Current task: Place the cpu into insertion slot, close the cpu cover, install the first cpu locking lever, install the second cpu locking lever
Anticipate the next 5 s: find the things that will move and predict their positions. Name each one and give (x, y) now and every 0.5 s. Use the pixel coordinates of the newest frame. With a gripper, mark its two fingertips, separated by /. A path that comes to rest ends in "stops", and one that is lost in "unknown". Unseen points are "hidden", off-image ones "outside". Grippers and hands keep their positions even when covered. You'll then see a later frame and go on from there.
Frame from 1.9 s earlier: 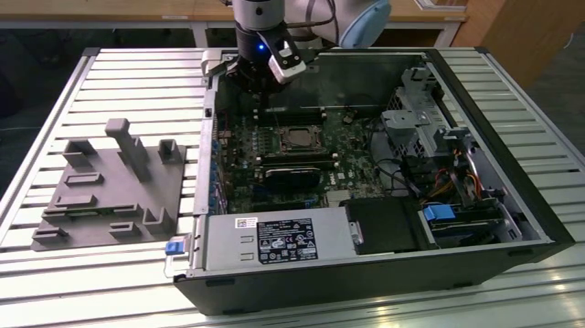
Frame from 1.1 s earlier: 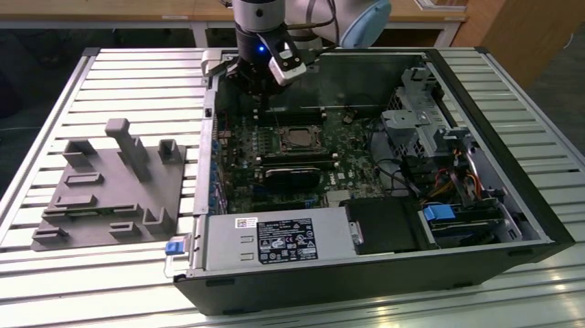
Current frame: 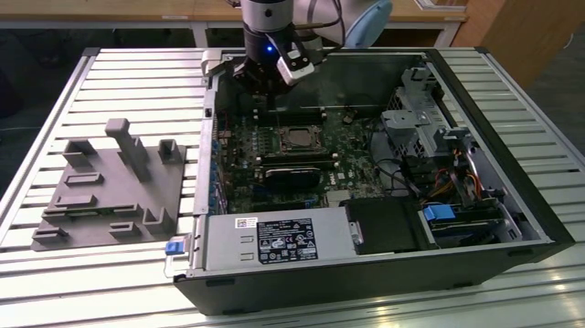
metal CPU locking lever: (276, 114) (278, 113) (281, 114) (285, 116) (290, 118) (294, 120) stops
gripper: (272, 113)/(271, 113) (275, 112)/(274, 113) (277, 112)/(276, 112) (279, 112)/(278, 112) stops

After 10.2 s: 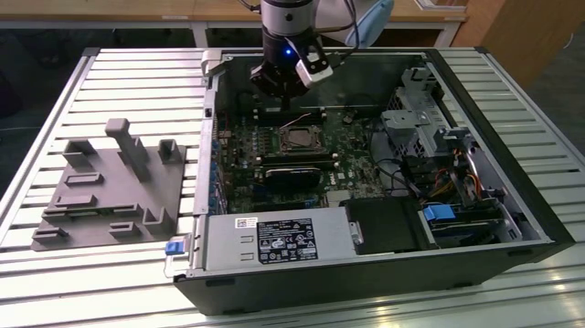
gripper: (285, 114)/(285, 114) (286, 115)/(286, 115) (288, 115)/(288, 115) (288, 116)/(288, 116) (289, 116)/(289, 116) (290, 116)/(290, 116) (295, 119)/(295, 119) stops

